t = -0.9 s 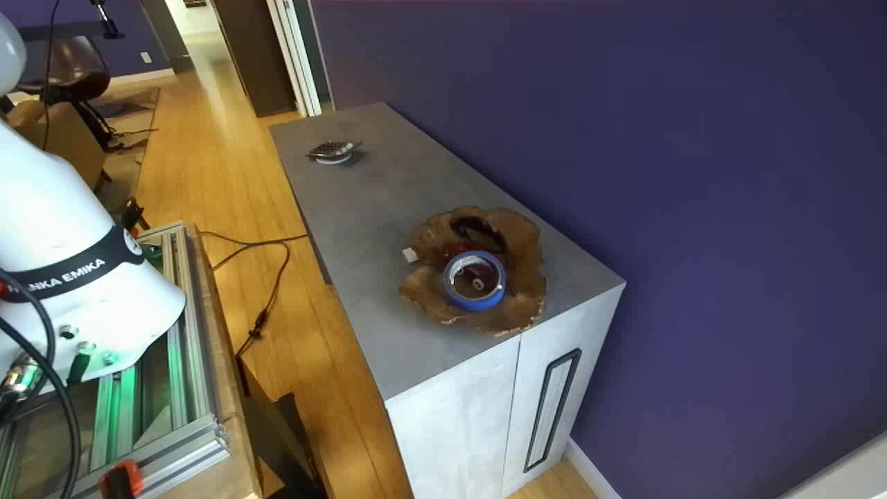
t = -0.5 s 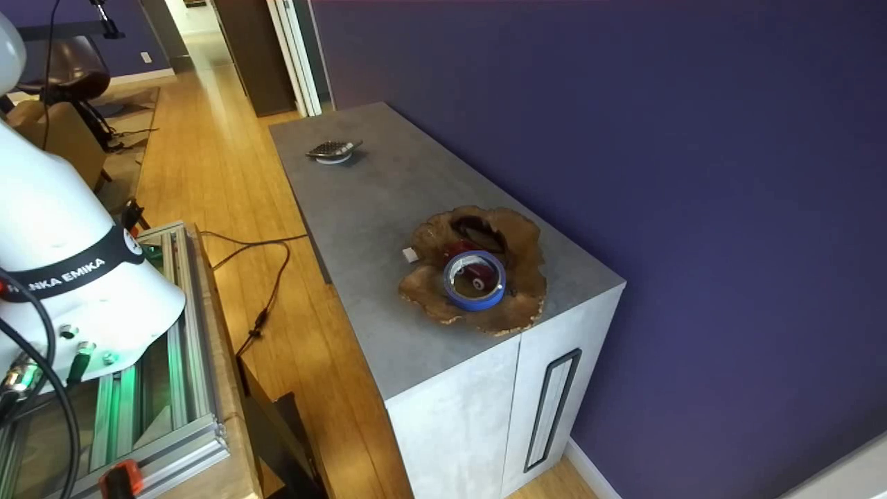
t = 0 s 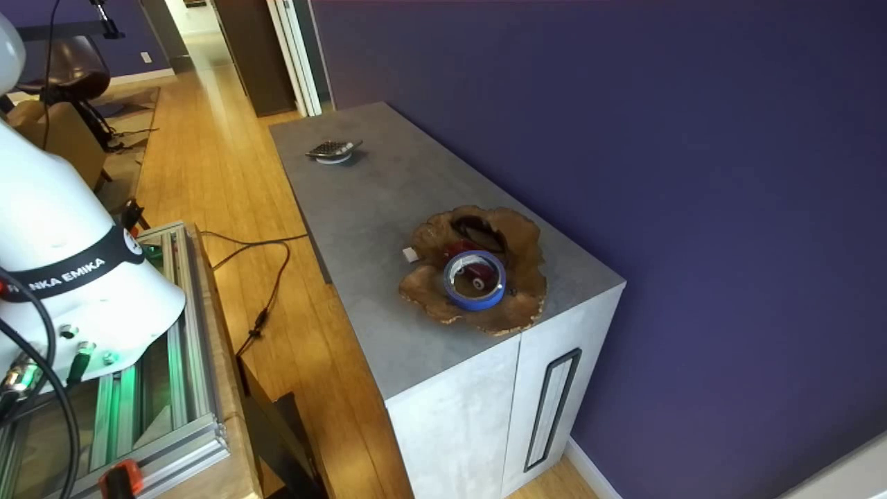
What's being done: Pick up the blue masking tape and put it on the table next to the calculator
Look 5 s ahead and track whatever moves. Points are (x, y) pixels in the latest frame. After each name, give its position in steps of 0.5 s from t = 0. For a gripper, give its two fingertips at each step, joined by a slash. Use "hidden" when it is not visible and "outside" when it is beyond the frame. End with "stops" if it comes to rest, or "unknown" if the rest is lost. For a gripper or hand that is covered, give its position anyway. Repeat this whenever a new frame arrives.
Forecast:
blue masking tape roll: (474, 280) (474, 280) (474, 280) (474, 280) (475, 280) (477, 281) (478, 281) (467, 261) (433, 185) (393, 126) (370, 105)
gripper: outside (340, 84)/(324, 74) (357, 176)/(336, 158) (395, 183)/(372, 167) (429, 260)/(407, 241) (469, 283)/(447, 267) (474, 286)/(464, 280) (467, 273)/(465, 272) (425, 189)/(423, 188) (371, 123)/(369, 124) (365, 118)/(363, 118)

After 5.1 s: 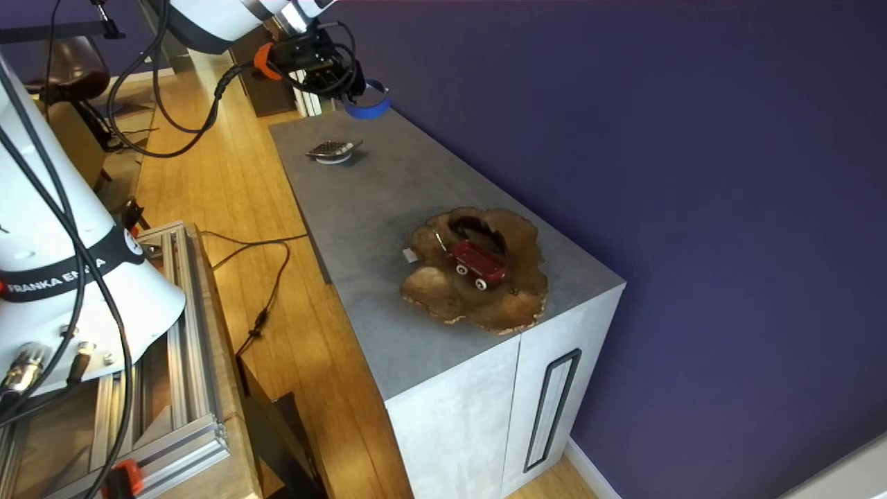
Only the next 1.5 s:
blue masking tape roll: (366, 100) (349, 110) (370, 151) (371, 159)
gripper: (355, 109)/(353, 109) (337, 119)/(335, 120) (361, 165)/(359, 166) (381, 129)/(365, 139)

